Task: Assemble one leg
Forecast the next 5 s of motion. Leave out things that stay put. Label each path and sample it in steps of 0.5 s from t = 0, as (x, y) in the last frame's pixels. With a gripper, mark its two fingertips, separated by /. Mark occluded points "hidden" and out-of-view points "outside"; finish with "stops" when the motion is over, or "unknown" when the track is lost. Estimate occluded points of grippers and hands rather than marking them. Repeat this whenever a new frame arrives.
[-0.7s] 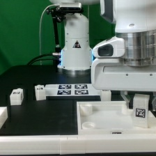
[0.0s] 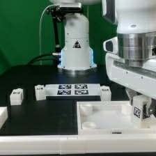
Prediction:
gripper: (138, 107)/(147, 112) (134, 105)/(155, 114) (130, 108)/outside (128, 111)/outside (130, 113)/(153, 107) (135, 111)/(148, 109) (134, 109)/(148, 111) (137, 108)/(146, 112) (136, 107)/(148, 113) (129, 107)/outside (127, 110)/outside

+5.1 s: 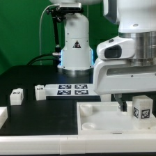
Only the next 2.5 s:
white tagged table leg: (142, 112) (142, 112) (142, 112) (133, 112) (128, 113) (129, 113)
white square tabletop: (116, 120) (116, 120) (116, 120) (108, 117) (104, 116) (103, 118)
gripper: (127, 111)/outside (129, 113)/(155, 107) (135, 111)/(149, 109) (129, 109)/(143, 111) (118, 108)/(134, 113) (113, 106)/(140, 115)

